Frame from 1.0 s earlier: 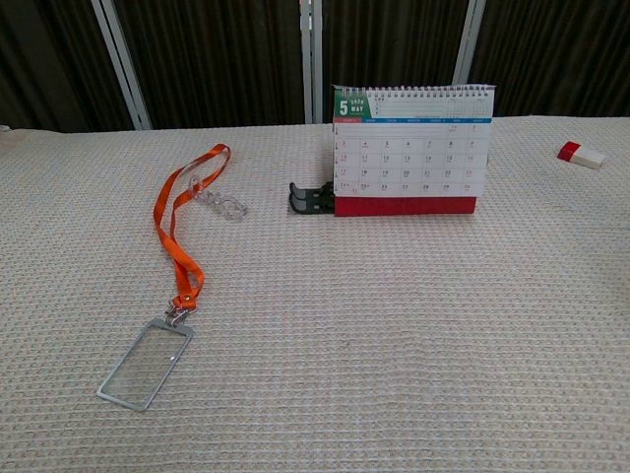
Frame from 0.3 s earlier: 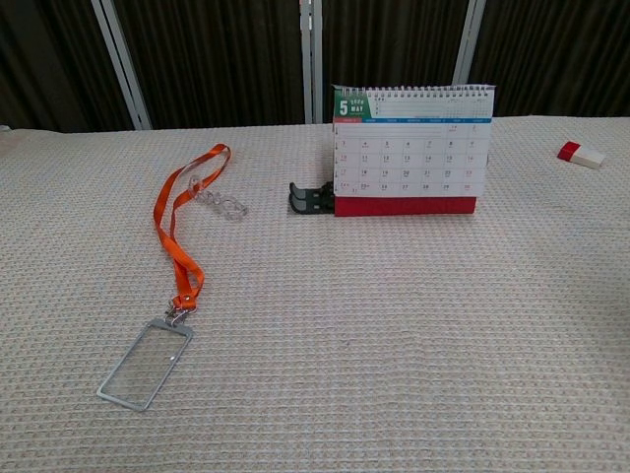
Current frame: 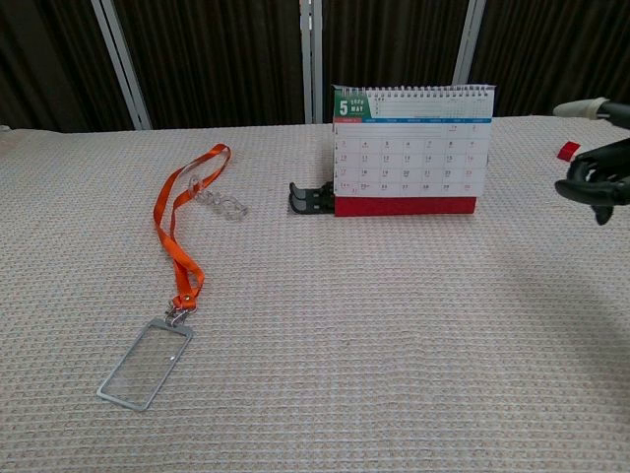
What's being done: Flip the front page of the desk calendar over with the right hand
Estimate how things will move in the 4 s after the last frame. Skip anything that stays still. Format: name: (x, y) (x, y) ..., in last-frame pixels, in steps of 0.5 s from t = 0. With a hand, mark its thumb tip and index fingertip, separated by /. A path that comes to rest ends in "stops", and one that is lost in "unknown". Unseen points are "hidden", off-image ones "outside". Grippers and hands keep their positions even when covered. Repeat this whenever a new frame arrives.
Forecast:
desk calendar with red base: (411, 151) (411, 151) (411, 151) (406, 149) (393, 146) (385, 142) (382, 139) (383, 142) (382, 147)
black plastic bracket: (315, 199) (315, 199) (315, 199) (311, 197) (301, 193) (293, 189) stops
five-fingered robot hand: (555, 111)/(556, 185) (474, 193)/(457, 225) (459, 189)/(440, 208) (451, 178)/(427, 190) (428, 165)/(396, 174) (403, 125)/(370, 135) (410, 52)/(383, 61) (451, 13)/(434, 33) (470, 33)/(463, 70)

